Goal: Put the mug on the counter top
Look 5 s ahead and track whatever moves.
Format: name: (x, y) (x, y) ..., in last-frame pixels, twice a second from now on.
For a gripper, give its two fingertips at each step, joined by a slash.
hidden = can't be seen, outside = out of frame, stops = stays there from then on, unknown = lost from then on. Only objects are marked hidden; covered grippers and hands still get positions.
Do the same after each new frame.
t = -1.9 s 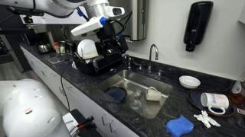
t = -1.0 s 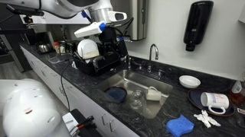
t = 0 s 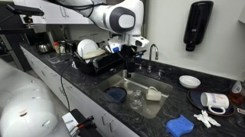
gripper: (130, 77)/(126, 69) (130, 78)/(127, 70) (136, 80)/(137, 74) (145, 83)/(145, 76) (148, 86)/(149, 79) (149, 86)/(149, 79) (148, 86)/(148, 80) (150, 90)/(150, 84) (152, 92)/(153, 86) (153, 92)/(154, 89) (154, 91)/(154, 90)

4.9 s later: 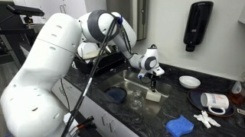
cream mug: (154, 96) (153, 98) (153, 102) (155, 100) (158, 96) (161, 89) (165, 88) (170, 89) (174, 92) stops
gripper: (154, 91)/(154, 90) (153, 94)/(154, 93) (154, 99)/(155, 97) (157, 99)/(158, 97) (159, 94)/(161, 93) (165, 89)/(166, 88) (169, 88)/(171, 87) (173, 96)/(176, 95) (176, 102)/(179, 101) (172, 104)/(181, 102) (169, 109)/(182, 107)

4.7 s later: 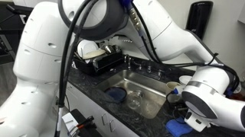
cream mug: (174, 92) (174, 92) (174, 92) (174, 92) (174, 92) (174, 92) (174, 92) (174, 92) (175, 93) (177, 94) (180, 98)
gripper: (170, 106)/(182, 104) (168, 107)/(180, 104) (173, 100)/(186, 97) (172, 89)/(185, 86) (165, 78)/(175, 71) (155, 77)/(162, 69) (153, 87)/(159, 80) (160, 93)/(166, 86) (164, 94)/(172, 89) (167, 96)/(175, 91) (170, 99)/(179, 94)

